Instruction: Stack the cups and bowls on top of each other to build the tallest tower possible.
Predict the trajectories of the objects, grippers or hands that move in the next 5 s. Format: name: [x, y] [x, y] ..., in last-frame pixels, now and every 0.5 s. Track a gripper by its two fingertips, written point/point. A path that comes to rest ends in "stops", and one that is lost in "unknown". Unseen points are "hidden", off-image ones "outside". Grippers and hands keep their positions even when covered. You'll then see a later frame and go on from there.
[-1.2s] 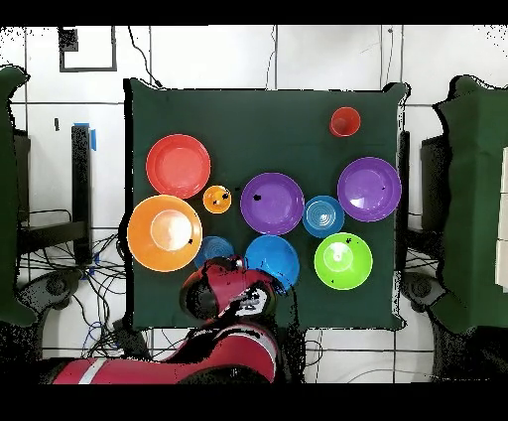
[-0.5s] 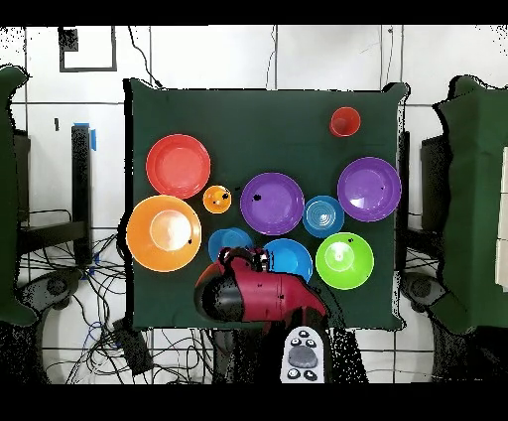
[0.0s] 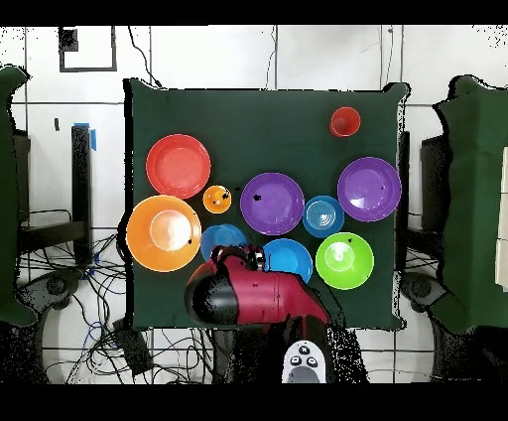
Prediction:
translucent blue cup: [224, 247] [215, 246] [210, 247] [203, 249] [191, 251] [185, 248] [179, 239] [170, 232] [171, 231] [177, 234] [179, 239]
gripper: [247, 244]/[247, 244] [241, 242]/[241, 242] [238, 241]/[238, 241] [229, 243]/[229, 243] [216, 245]/[216, 245] [210, 241]/[210, 241] [203, 231]/[203, 231] [194, 225]/[194, 225] [196, 225]/[196, 225] [201, 231]/[201, 231] [208, 236]/[208, 236]

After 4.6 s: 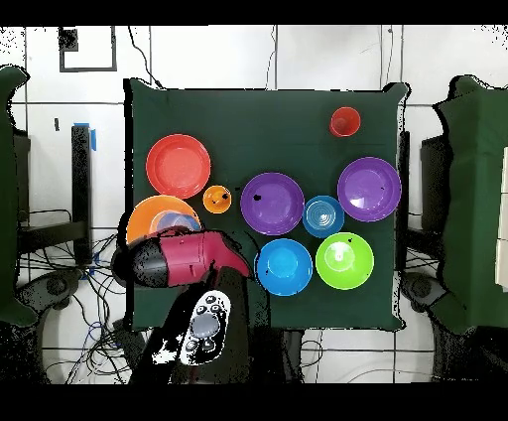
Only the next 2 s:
translucent blue cup: [178, 234] [179, 241] [178, 246] stops
gripper: [202, 232]/[202, 232] [207, 237]/[207, 237] [199, 244]/[199, 244] stops

